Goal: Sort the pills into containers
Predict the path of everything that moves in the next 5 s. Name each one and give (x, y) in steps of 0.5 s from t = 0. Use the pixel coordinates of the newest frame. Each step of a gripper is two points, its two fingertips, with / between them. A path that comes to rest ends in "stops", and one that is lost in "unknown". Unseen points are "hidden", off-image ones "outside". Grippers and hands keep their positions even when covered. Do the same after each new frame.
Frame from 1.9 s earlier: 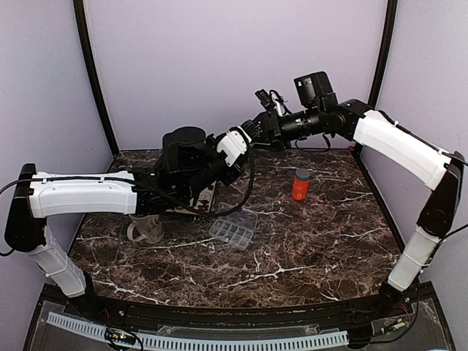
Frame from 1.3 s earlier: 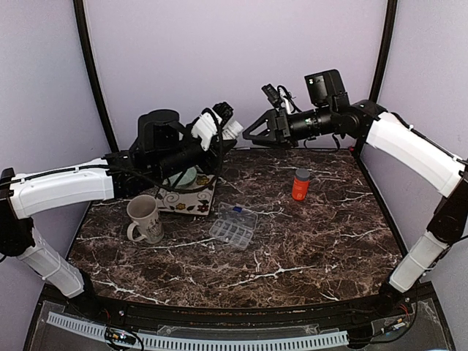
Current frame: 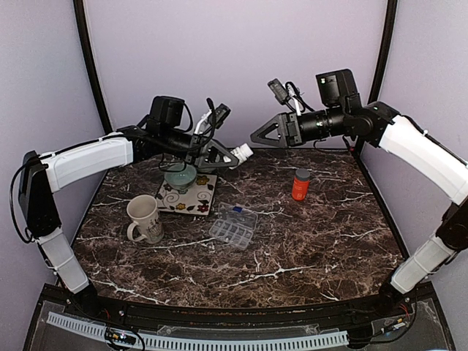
small white pill bottle: (241, 155) (241, 154) (240, 154) (239, 153) (240, 151) hidden hidden (244, 151) (282, 150) (319, 167) (327, 183)
robot's left gripper: (240, 162)/(238, 162) (243, 159)/(240, 159) (243, 160)/(240, 160) (243, 159)/(241, 161) (241, 151)/(247, 160) (239, 142)/(247, 151) (240, 140)/(253, 156) (231, 147)/(246, 166) (214, 144)/(231, 160) (212, 148)/(227, 161) (214, 152)/(230, 164)
robot's right gripper: (251, 138)/(258, 138) (245, 146)/(250, 145) (244, 148)/(248, 148) (243, 149)/(246, 149) (242, 144)/(246, 146) (244, 139)/(248, 140) (242, 142)/(247, 143) (246, 142)/(251, 144) (286, 139)/(292, 139) (325, 164)/(332, 164) (329, 180)/(336, 180)

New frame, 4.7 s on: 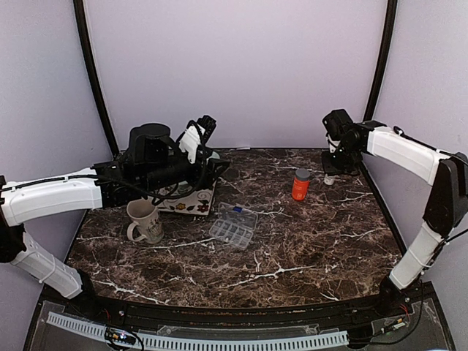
small white pill bottle: (330, 177) (326, 186) (325, 187) stops
robot's left gripper: (213, 150)/(229, 162) (214, 153)/(230, 165) (215, 154)/(230, 166) (216, 156)/(230, 168) (216, 156)/(230, 168) (216, 156)/(230, 168) (216, 156)/(231, 168) (217, 158)/(230, 169) (218, 180)/(222, 183) (218, 218)/(218, 218) (213, 248)/(213, 248)
robot's right gripper: (330, 171)/(336, 171) (327, 182)/(333, 181) (324, 184)/(330, 183) (323, 184)/(329, 184) (322, 185)/(328, 185) (321, 185)/(329, 185) (319, 183)/(332, 182) (317, 162)/(331, 162) (276, 170)/(284, 169) (255, 192)/(261, 191) (248, 198)/(254, 196)

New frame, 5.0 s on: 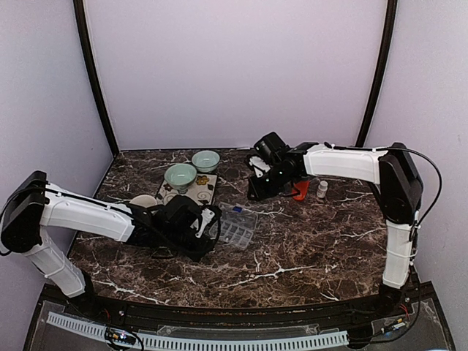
clear plastic pill organizer: (234, 226) (234, 226) (234, 226) (236, 230) (237, 232) (237, 232) (238, 233) (238, 233) (236, 234) (234, 236) (231, 238)
robot's right gripper: (249, 198)/(254, 196) (245, 203)/(250, 201) (242, 205)/(247, 203) (241, 212)/(246, 210) (240, 213)/(246, 211) (243, 218)/(248, 216) (247, 204)/(253, 202) (256, 214)/(256, 214) (250, 219)/(250, 219) (244, 227)/(244, 227) (240, 236)/(240, 236)

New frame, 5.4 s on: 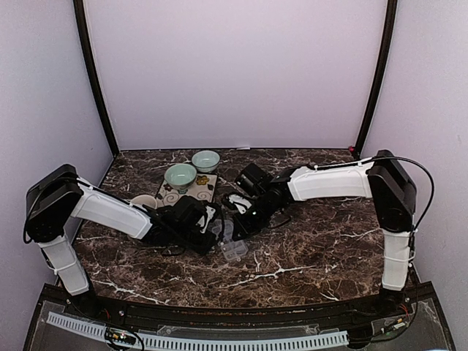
robot's left gripper: (215, 243)/(215, 243) (214, 244)/(214, 244) (214, 244)/(214, 244) (213, 245)/(213, 245) (211, 246)/(211, 246) (217, 246)/(217, 246) (217, 247)/(217, 247) (220, 245)/(220, 245) (222, 246)/(222, 246) stops

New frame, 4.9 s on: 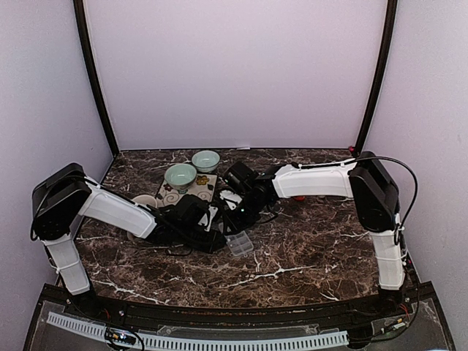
robot's right gripper: (226, 235)/(232, 232) (229, 234)/(235, 231) (234, 234)/(242, 230) (236, 233)/(244, 229) (233, 237)/(239, 234) (235, 234)/(243, 230) (245, 231)/(253, 228) (243, 233)/(249, 231) stops

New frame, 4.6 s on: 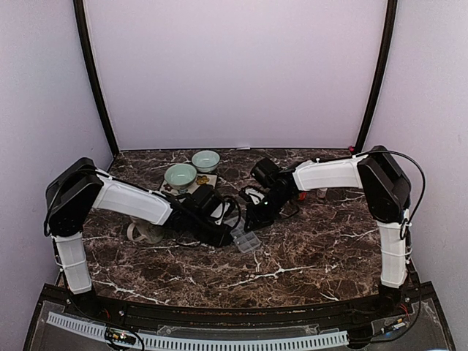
clear plastic pill organizer: (244, 234) (244, 233) (241, 234) (240, 234) (239, 235) (239, 235) (239, 234) (240, 234) (244, 232) (246, 229) (244, 206)
robot's left gripper: (230, 243)/(230, 243) (232, 241)/(232, 241) (226, 240)/(227, 240) (221, 240)/(222, 241) (219, 241)/(220, 242) (215, 240)/(217, 241) (214, 233)/(219, 235) (216, 232)/(221, 234) (217, 233)/(222, 234) (222, 225)/(226, 226) (227, 211)/(230, 212)
robot's right gripper: (245, 232)/(248, 232) (242, 233)/(250, 232) (238, 235)/(249, 233) (234, 238)/(248, 234) (236, 238)/(253, 233) (232, 236)/(250, 230) (230, 240)/(247, 233) (233, 238)/(242, 235) (236, 237)/(240, 237) (242, 237)/(245, 238) (234, 204)/(236, 207)

